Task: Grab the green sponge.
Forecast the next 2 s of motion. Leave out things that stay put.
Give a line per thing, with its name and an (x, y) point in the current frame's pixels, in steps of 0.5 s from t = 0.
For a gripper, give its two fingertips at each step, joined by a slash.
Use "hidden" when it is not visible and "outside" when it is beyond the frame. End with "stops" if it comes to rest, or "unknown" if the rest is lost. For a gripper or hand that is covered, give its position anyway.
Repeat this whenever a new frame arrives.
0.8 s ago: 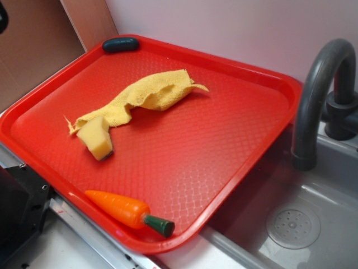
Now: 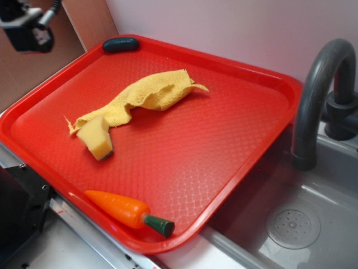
robot's right gripper: outside/(34, 55) (43, 107)/(96, 98) (59, 133)/(106, 125) (91, 155)/(133, 143) (95, 160)/(124, 151)

